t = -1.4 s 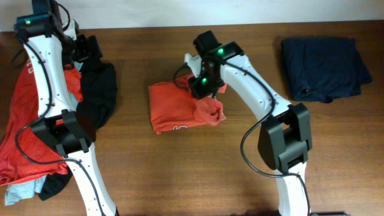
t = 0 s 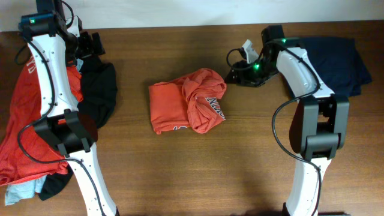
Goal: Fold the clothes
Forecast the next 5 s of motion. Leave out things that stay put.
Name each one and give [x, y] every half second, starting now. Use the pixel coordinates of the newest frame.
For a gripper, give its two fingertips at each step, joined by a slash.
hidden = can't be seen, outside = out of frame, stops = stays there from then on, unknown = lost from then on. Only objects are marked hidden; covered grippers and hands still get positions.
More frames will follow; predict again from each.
red T-shirt with white lettering: [188, 102] [188, 102] [188, 101] [185, 100] [181, 101] [179, 101] [178, 103] [174, 112] [169, 119] stops
robot's left gripper: [79, 63]/[105, 53] [79, 63]/[105, 53] [79, 63]/[105, 53] [79, 63]/[105, 53] [79, 63]/[105, 53] [78, 62]/[105, 52] [78, 62]/[105, 52] [78, 62]/[105, 52] [78, 62]/[104, 51] [63, 62]/[90, 50] [47, 69]/[74, 55]
robot's right gripper: [226, 80]/[238, 83] [216, 85]/[224, 85] [214, 83]/[214, 83] [162, 73]/[165, 72] [173, 96]/[193, 89] [202, 110]/[217, 101] [198, 110]/[199, 110] [168, 131]/[168, 131] [150, 142]/[161, 129] [157, 108]/[167, 100] [155, 112]/[168, 106]

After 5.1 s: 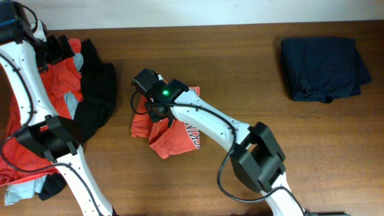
red T-shirt with white lettering: [168, 120] [164, 118] [160, 115] [157, 113] [157, 112] [157, 112] [157, 112] [157, 112] [156, 112] [152, 111] [148, 111]
robot's left gripper: [48, 70]/[74, 56] [48, 70]/[74, 56] [48, 70]/[74, 56] [49, 73]/[76, 59] [87, 82]/[112, 73] [119, 95]/[140, 89] [106, 81]/[127, 75] [95, 78]/[116, 71] stops
robot's right gripper: [156, 112]/[169, 106] [159, 108]/[160, 108] [141, 90]/[141, 90] [132, 102]/[158, 93] [211, 51]/[239, 52] [223, 58]/[248, 58] [178, 98]/[193, 93] [158, 110]/[172, 105] [156, 106]/[167, 102] [159, 104]/[160, 104] [134, 101]/[137, 100]

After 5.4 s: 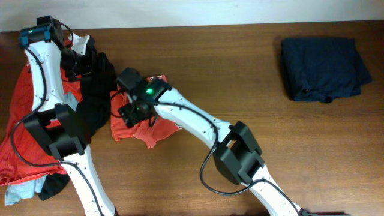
red T-shirt with white lettering: [145, 110] [145, 110] [145, 110] [145, 110] [149, 110] [173, 106] [197, 103] [197, 103] [197, 103] [197, 103] [200, 103]
robot's left gripper: [92, 78]/[114, 72] [93, 82]/[115, 75] [97, 87]/[120, 80] [111, 109]/[133, 102] [118, 116]/[131, 112] [157, 106]/[160, 106] [169, 98]/[182, 96] [134, 56]/[154, 51] [82, 54]/[102, 44] stops
robot's right gripper: [127, 119]/[147, 110] [170, 74]/[197, 69] [215, 61]/[241, 60] [223, 58]/[249, 58] [223, 58]/[249, 57] [223, 59]/[249, 58] [223, 65]/[248, 64] [204, 75]/[230, 72] [156, 94]/[182, 85] [164, 96]/[187, 93] [175, 98]/[185, 98]

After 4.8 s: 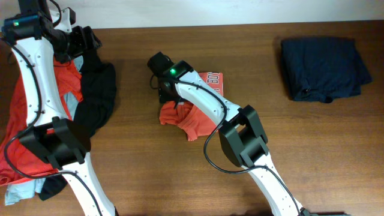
red T-shirt with white lettering: [197, 103] [206, 104] [218, 92] [248, 67] [285, 59] [324, 55] [351, 54] [332, 60] [324, 62] stops
robot's right gripper: [169, 97]/[188, 96] [185, 100]/[186, 100] [211, 78]/[212, 78] [244, 50]/[245, 50] [331, 37]/[332, 37] [371, 16]/[373, 15] [358, 34]/[359, 33] [326, 48]/[331, 46] [268, 55]/[291, 45] [295, 53]/[320, 53] [296, 40]/[325, 39]

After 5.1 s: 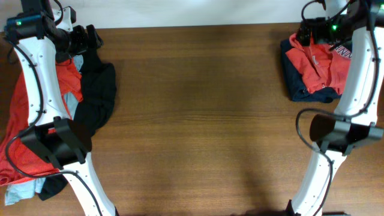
robot's left gripper: [77, 55]/[102, 44] [77, 55]/[102, 44] [77, 55]/[102, 44] [77, 55]/[102, 44] [77, 55]/[102, 44] [77, 55]/[102, 44] [77, 55]/[102, 44] [77, 55]/[102, 44] [77, 55]/[102, 44] [76, 55]/[102, 44] [79, 11]/[112, 11]
robot's right gripper: [293, 36]/[323, 34] [209, 55]/[235, 39] [178, 81]/[201, 57] [189, 50]/[216, 24] [248, 32]/[286, 10] [271, 105]/[306, 94] [263, 135]/[294, 129] [266, 133]/[297, 128] stops

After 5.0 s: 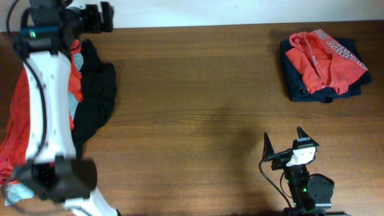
robot's left gripper: [79, 11]/[112, 11] [98, 57]/[131, 63] [102, 102]/[135, 110] [96, 126]/[130, 130] [96, 131]/[130, 135] [99, 136]/[132, 139] [109, 134]/[142, 141] stops

